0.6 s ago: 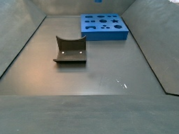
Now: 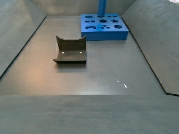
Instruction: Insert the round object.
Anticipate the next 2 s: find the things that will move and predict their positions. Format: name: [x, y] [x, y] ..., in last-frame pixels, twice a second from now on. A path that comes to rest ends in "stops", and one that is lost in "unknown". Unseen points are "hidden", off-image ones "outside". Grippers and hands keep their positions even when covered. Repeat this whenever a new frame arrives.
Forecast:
blue round peg: [102, 7] [104, 9] [105, 11] [104, 12] [104, 13]

